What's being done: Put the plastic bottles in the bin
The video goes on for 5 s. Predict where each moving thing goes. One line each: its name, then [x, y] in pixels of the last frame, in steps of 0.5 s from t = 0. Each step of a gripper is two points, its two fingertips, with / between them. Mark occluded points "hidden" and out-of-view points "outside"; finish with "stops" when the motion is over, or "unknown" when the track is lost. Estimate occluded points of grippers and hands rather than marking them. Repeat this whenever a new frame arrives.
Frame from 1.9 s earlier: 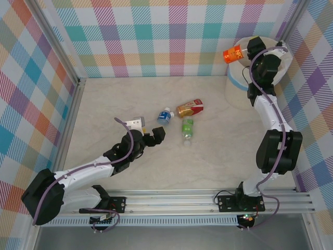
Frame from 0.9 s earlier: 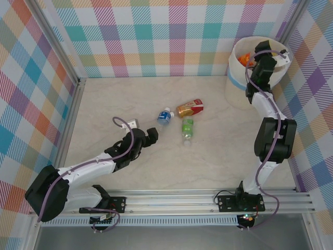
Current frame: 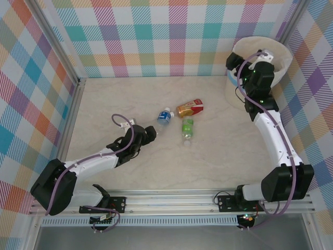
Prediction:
green-label bottle: [187, 130] [187, 130] [187, 130] hidden hidden [200, 108] [208, 96] [239, 64] [263, 43] [267, 41] [249, 58]
robot's right gripper: [234, 54]/[252, 63] [192, 98]/[209, 100] [180, 126]/[198, 126] [183, 135]/[195, 135] [186, 133]/[196, 132] [191, 121]/[200, 121] [199, 102]/[210, 101] [228, 66]/[239, 68] [252, 47]/[261, 52] [259, 34]/[269, 46] [257, 42]/[268, 55]

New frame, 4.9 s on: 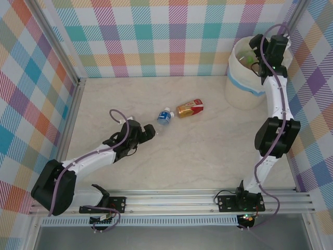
blue-label clear bottle: [163, 121] [163, 121] [164, 120] [163, 121] [165, 120] [171, 114] [176, 115] [181, 116] [190, 111] [211, 91] [234, 55]
robot's left gripper: [135, 136]/[150, 129] [148, 124]/[164, 124] [153, 127]/[169, 129] [155, 129]/[165, 131] [154, 132]/[164, 133] [167, 124]/[175, 127] [175, 125]/[183, 128] [176, 125]/[183, 129] [168, 124]/[181, 129] [141, 126]/[158, 124] [138, 125]/[155, 123]
robot's right gripper: [258, 40]/[268, 54] [248, 56]/[262, 66] [229, 80]/[244, 86] [213, 96]/[228, 99] [199, 103]/[211, 107] [180, 102]/[189, 108] [181, 97]/[187, 101] [183, 98]/[186, 100] [194, 93]/[197, 95] [219, 81]/[221, 84] [258, 47]/[259, 51]

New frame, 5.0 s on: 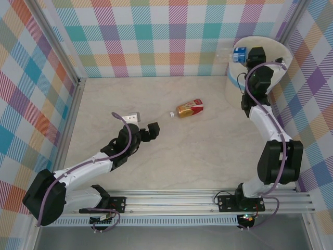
blue-label clear bottle: [234, 55] hidden hidden hidden [267, 66] stops
red-and-gold tea bottle: [188, 109] [188, 109] [188, 109] [188, 109] [188, 109] [189, 109] [194, 102] [207, 82] [220, 62] [235, 46] [251, 40]
robot's left gripper: [138, 125]/[155, 123] [141, 128]/[158, 126] [143, 128]/[160, 127] [140, 127]/[157, 125] [129, 129]/[145, 122] [116, 136]/[131, 126] [115, 138]/[130, 129] [117, 140]/[133, 131] [122, 136]/[137, 127] stops
robot's right gripper: [259, 47]/[259, 51] [289, 46]/[288, 51] [286, 35]/[294, 46] [260, 31]/[280, 40] [191, 79]/[203, 62] [184, 112]/[183, 95] [188, 118]/[185, 104] [183, 106]/[184, 96] [193, 75]/[200, 64] [238, 36]/[251, 34] [248, 38]/[261, 40]

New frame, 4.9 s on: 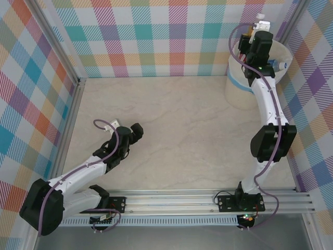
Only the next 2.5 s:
red-and-gold tea bottle: [250, 38] [252, 48] [253, 58] stops
robot's left gripper: [122, 135]/[136, 126] [120, 136]/[135, 126] [99, 130]/[115, 119] [85, 132]/[102, 123] [101, 127]/[118, 124] [101, 126]/[119, 122]
robot's right gripper: [247, 36]/[260, 37] [247, 37]/[268, 42] [239, 64]/[261, 67] [227, 117]/[246, 120] [225, 119]/[242, 121] [222, 119]/[240, 120]

